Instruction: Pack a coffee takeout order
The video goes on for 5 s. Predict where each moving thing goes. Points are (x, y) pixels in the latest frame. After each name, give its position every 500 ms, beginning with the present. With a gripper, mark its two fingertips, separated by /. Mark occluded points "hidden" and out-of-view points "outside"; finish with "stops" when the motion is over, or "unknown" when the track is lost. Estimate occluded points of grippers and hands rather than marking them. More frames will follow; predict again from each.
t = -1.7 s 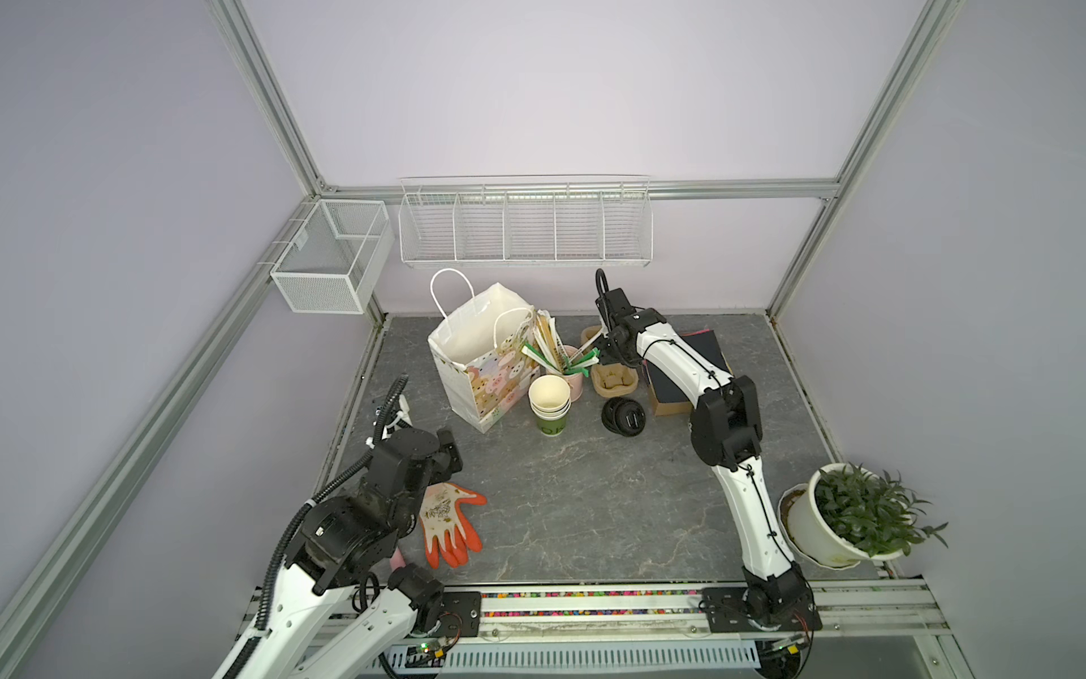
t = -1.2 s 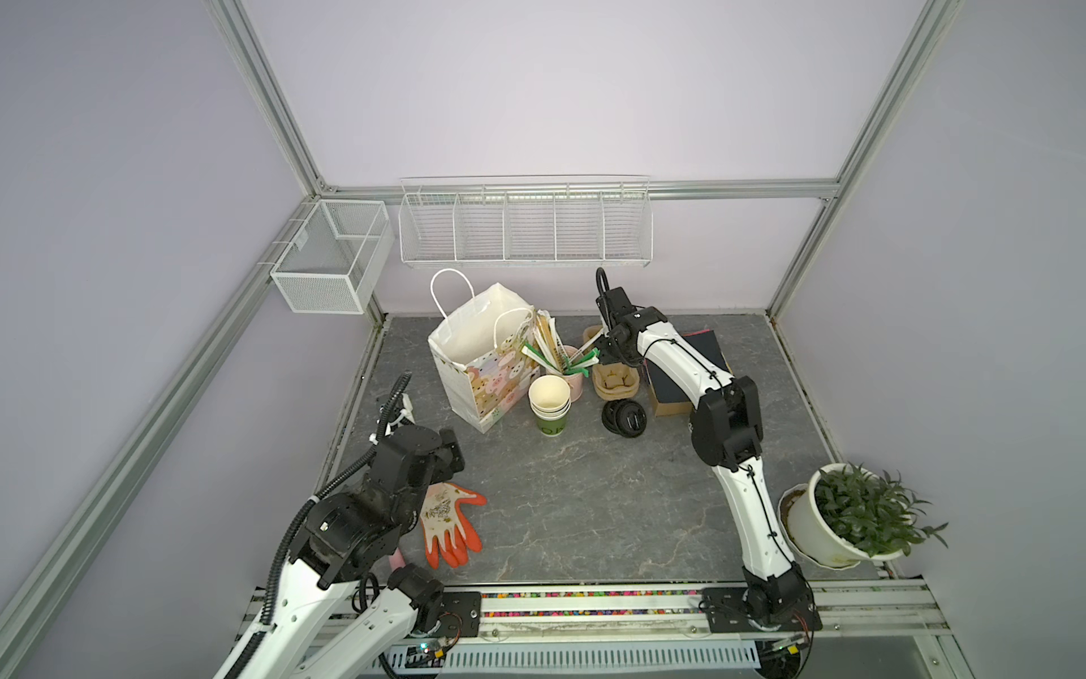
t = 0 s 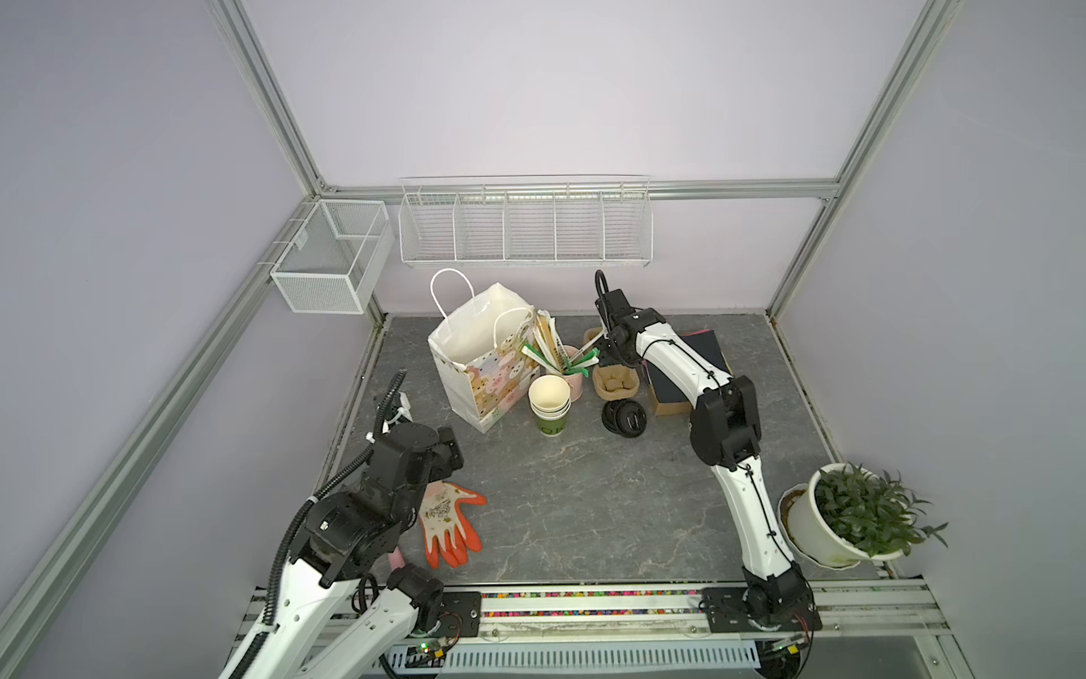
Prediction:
brown pulp cup carrier: (611, 363) (611, 363) (611, 363) (617, 351) (636, 364) (673, 422) (689, 454) (689, 455) (699, 484) (691, 477) (690, 477)
robot's right gripper: (601, 358)/(618, 355) (603, 360)/(615, 358) (605, 359)/(615, 358) (607, 345)/(617, 344) (632, 335)/(643, 334) (671, 411)/(683, 410) (680, 456)/(692, 456) (677, 454)/(690, 454) (689, 481)/(703, 482) (680, 478)/(694, 478) (679, 459)/(711, 460)

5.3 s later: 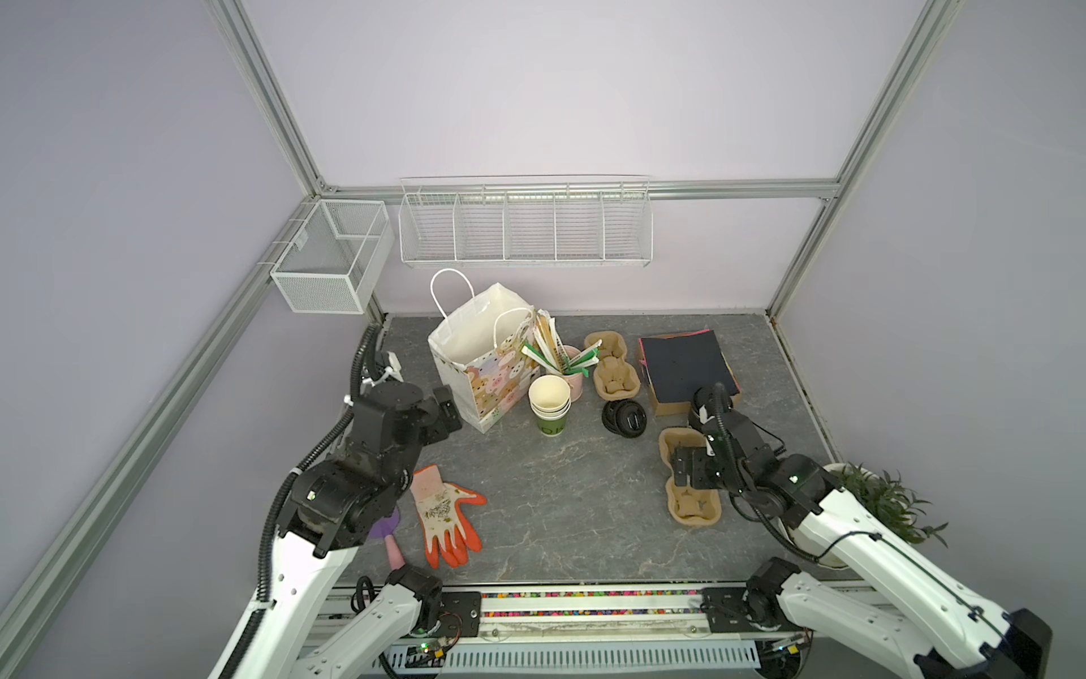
white patterned paper bag: (484, 356) (484, 356) (484, 356) (467, 355) (451, 354) (451, 360) (520, 393) (589, 426) (610, 444) (619, 458) (625, 466)
robot's left gripper: (396, 407)/(448, 391) (418, 360)/(457, 339) (435, 356)/(461, 342) (445, 358)/(451, 355) (427, 348)/(429, 347) (397, 319)/(399, 318) (460, 331)/(461, 330) (554, 370)/(556, 370) (585, 403)/(587, 404) (619, 416)/(621, 417) (623, 405)/(625, 406)
robot's right gripper: (672, 460)/(716, 459) (682, 465)/(722, 463) (680, 468)/(720, 464) (680, 468)/(720, 464) (679, 469)/(719, 464) (678, 469)/(718, 464) (687, 449)/(728, 446) (721, 447)/(768, 450) (727, 449)/(774, 453) (716, 450)/(760, 452) (700, 455)/(740, 452)

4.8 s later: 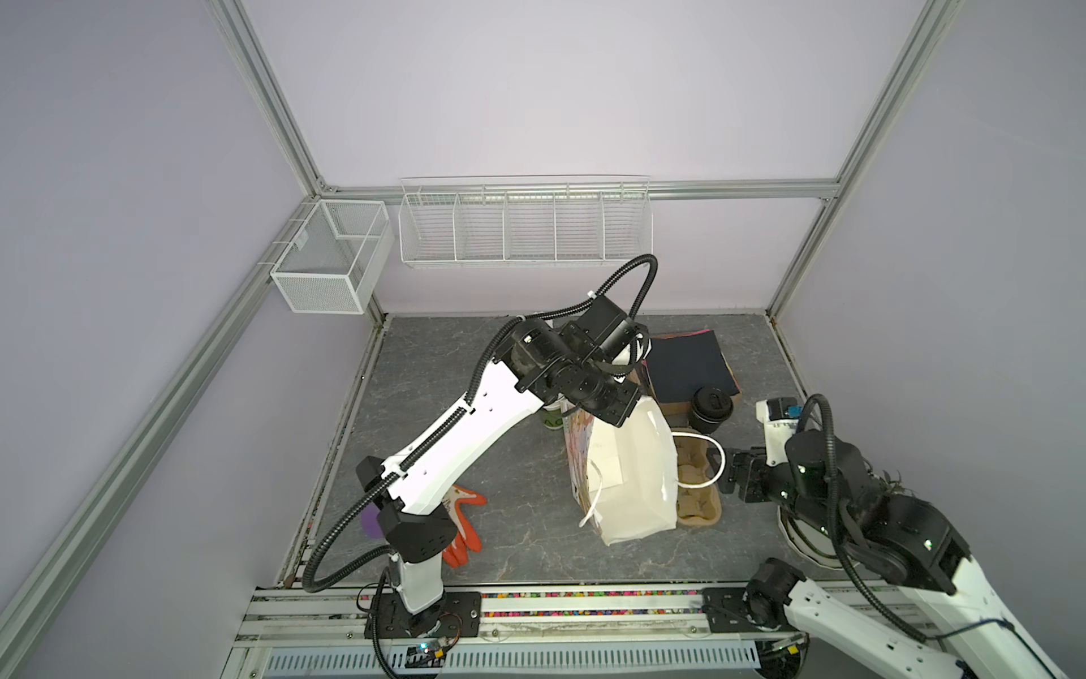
robot's left gripper: (627, 411)/(629, 412) (624, 402)/(626, 403) (629, 405)/(631, 406) (630, 400)/(641, 403) (625, 383)/(648, 387) (613, 375)/(641, 380) (578, 360)/(609, 366) (495, 372)/(531, 380) (467, 376)/(506, 382) stops
robot's right gripper: (707, 452)/(749, 451) (691, 453)/(726, 448) (675, 448)/(710, 441) (680, 436)/(715, 429) (666, 425)/(702, 421) (671, 444)/(704, 439) (665, 442)/(686, 439) (663, 438)/(671, 437) (675, 435)/(676, 435) (676, 453)/(677, 453) (655, 422)/(656, 422)

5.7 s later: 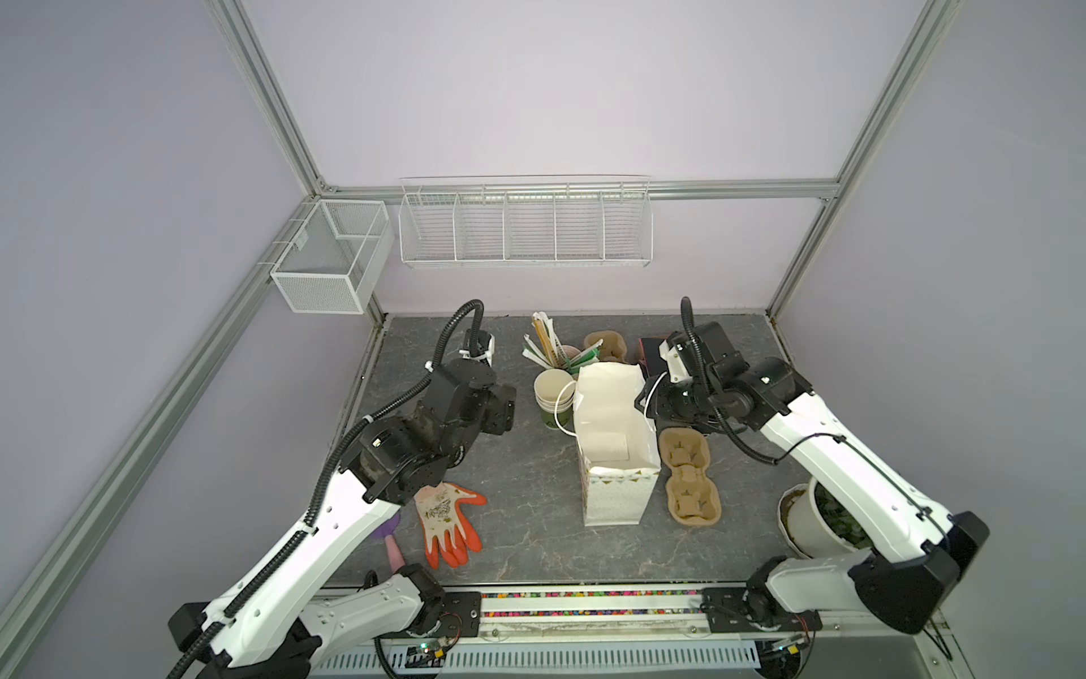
robot's left gripper: (469, 381)/(511, 388) (480, 382)/(520, 389) (511, 384)/(548, 388) (567, 394)/(592, 396) (580, 384)/(581, 384) (549, 390)/(550, 389) (546, 385)/(547, 384) (541, 388)/(543, 388) (538, 389)/(539, 388) (528, 388)/(529, 387) (540, 391)/(541, 390)
robot's right gripper: (635, 404)/(657, 408) (647, 411)/(684, 413) (644, 426)/(680, 427) (646, 424)/(680, 426) (644, 426)/(678, 427) (639, 426)/(675, 426) (650, 424)/(691, 421) (657, 434)/(699, 428) (651, 437)/(688, 434) (652, 441)/(682, 446) (667, 411)/(698, 415)

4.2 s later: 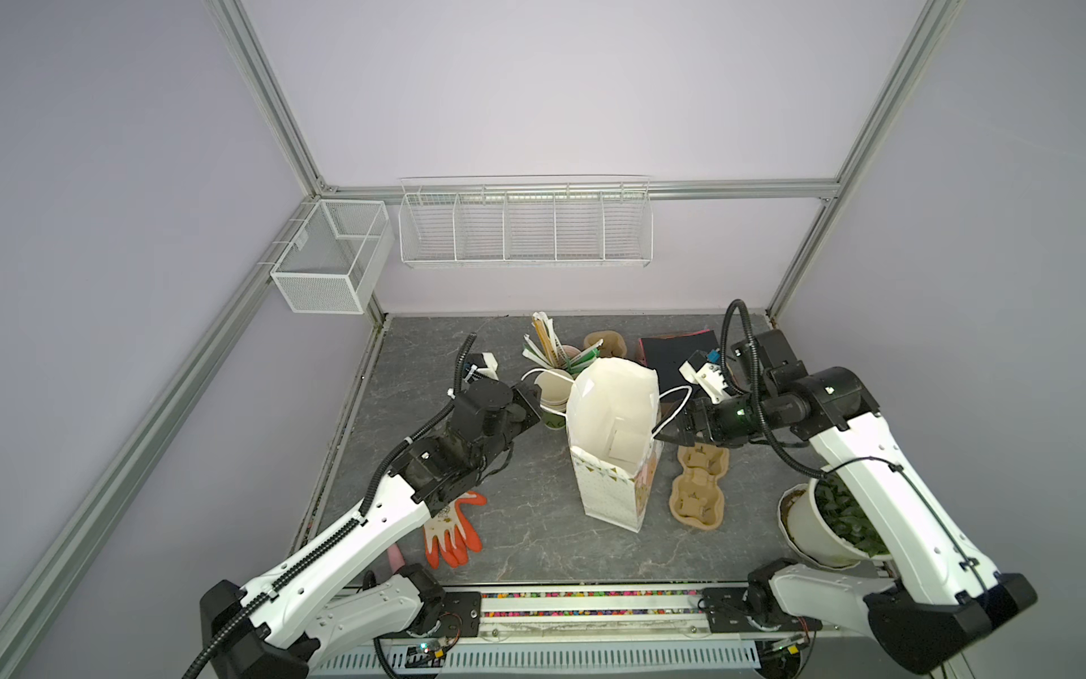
robot's left gripper: (536, 390)/(537, 389) (529, 389)/(531, 388) (543, 393)/(544, 392) (542, 394)/(543, 393) (536, 400)/(537, 399) (541, 405)/(542, 404) (544, 400)/(548, 397) (549, 398)/(554, 394) (558, 401)/(564, 396) (566, 399)/(572, 394) (566, 400)/(573, 394)
robot's right gripper: (654, 435)/(687, 438) (658, 439)/(691, 443) (665, 396)/(692, 401) (672, 410)/(686, 413) (673, 428)/(677, 429) (654, 417)/(657, 418) (638, 402)/(641, 403) (616, 391)/(618, 391) (617, 390)/(627, 392) (637, 375)/(673, 382) (641, 370)/(675, 374)

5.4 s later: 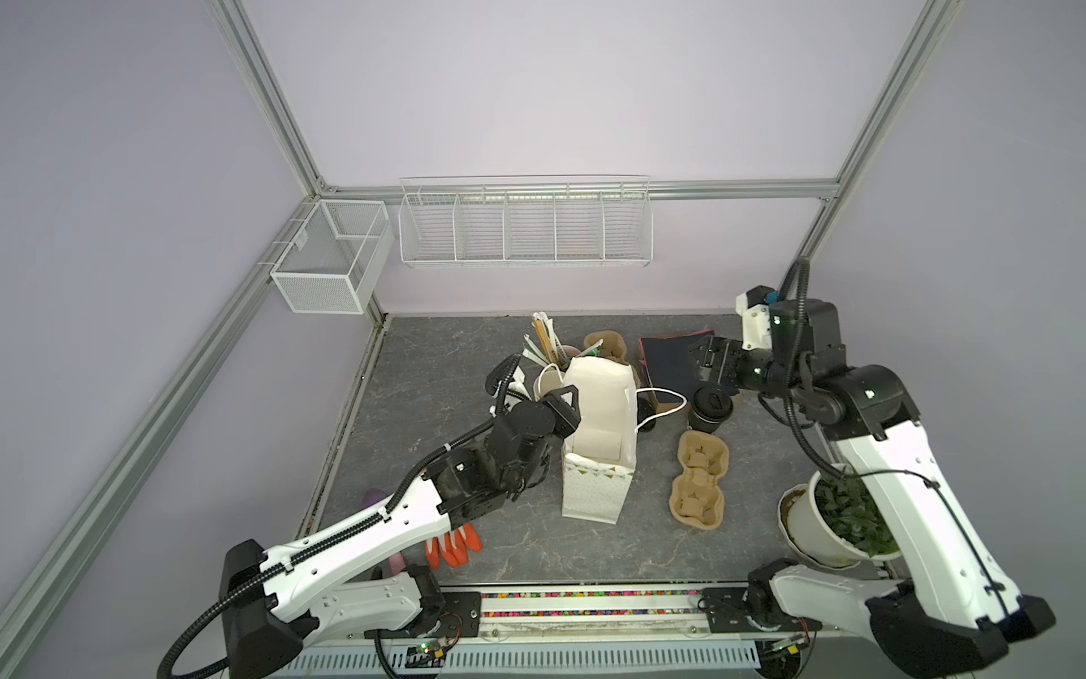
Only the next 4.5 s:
robot's left gripper: (560, 400)/(574, 389) (534, 395)/(557, 381) (476, 411)/(518, 401) (441, 444)/(490, 440) (467, 467)/(511, 462) (470, 469)/(513, 463) (471, 468)/(514, 462) (473, 468)/(515, 462) (477, 470)/(518, 464) (503, 494)/(538, 486)
robot's right gripper: (686, 352)/(725, 359) (704, 412)/(749, 428) (691, 463)/(730, 478) (681, 463)/(710, 474) (684, 474)/(708, 481) (687, 471)/(709, 477) (687, 471)/(717, 479) (687, 476)/(714, 482) (686, 477)/(706, 482) (689, 478)/(703, 481)

